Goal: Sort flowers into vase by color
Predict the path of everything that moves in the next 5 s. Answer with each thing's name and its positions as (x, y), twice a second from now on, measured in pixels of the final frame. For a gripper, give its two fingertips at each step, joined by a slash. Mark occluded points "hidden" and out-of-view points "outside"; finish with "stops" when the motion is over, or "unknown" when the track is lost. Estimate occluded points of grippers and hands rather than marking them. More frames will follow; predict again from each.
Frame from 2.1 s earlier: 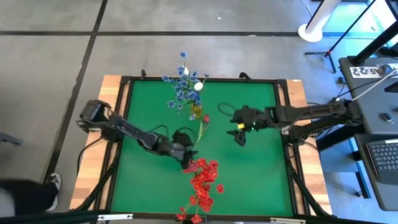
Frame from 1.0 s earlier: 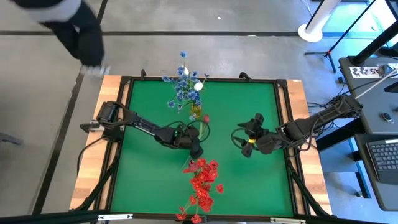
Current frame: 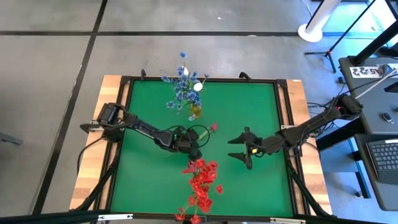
dark pink tulip: (197, 139) (190, 138) (181, 135) (178, 147) (178, 180) (181, 204) (189, 195) (190, 188) (195, 182) (197, 163) (198, 145)
robot's left gripper: (195, 142)/(195, 142) (185, 142)/(185, 142) (176, 136)/(176, 136) (175, 156)/(176, 156) (179, 197)/(179, 197) (185, 202)/(184, 202) (194, 195)/(194, 196) (193, 194)/(193, 194) (197, 189)/(197, 189) (198, 184)/(198, 184) (197, 151)/(197, 151)
robot's right gripper: (228, 154)/(228, 143) (234, 155)/(231, 143) (233, 153)/(231, 141) (231, 147)/(230, 136) (231, 148)/(229, 136) (231, 148)/(229, 137) (231, 148)/(229, 137) (231, 148)/(229, 137) (231, 149)/(229, 137) (231, 148)/(229, 137) (227, 150)/(223, 136)

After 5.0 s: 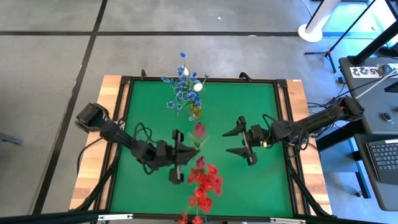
dark pink tulip: (198, 145) (208, 138) (208, 139) (212, 134) (223, 128) (238, 139) (235, 162) (230, 170) (224, 178) (219, 182) (215, 182)
robot's left gripper: (197, 151)/(197, 151) (206, 145)/(206, 145) (207, 145)/(207, 145) (205, 141)/(205, 143) (181, 138)/(184, 145) (178, 150)/(181, 157) (184, 150)/(185, 157) stops
robot's right gripper: (227, 150)/(223, 136) (210, 142)/(208, 128) (206, 141)/(204, 134) (206, 138)/(206, 137) (220, 131)/(219, 130) (237, 142)/(237, 141) (233, 176)/(233, 176) (231, 178)/(231, 178) (220, 185)/(220, 185) (220, 189)/(217, 184) (218, 187)/(214, 179)

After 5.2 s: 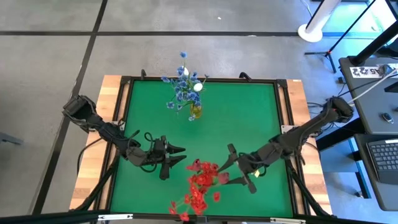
robot's left gripper: (185, 150)/(186, 157) (185, 150)/(186, 156) (186, 128)/(187, 133) (173, 114)/(173, 114) (160, 117)/(160, 117) (161, 123)/(161, 123) (162, 128)/(162, 128) stops
robot's right gripper: (222, 184)/(217, 173) (233, 169)/(229, 156) (242, 134)/(242, 126) (256, 117)/(257, 113) (257, 121)/(257, 121) (251, 126)/(251, 126) stops

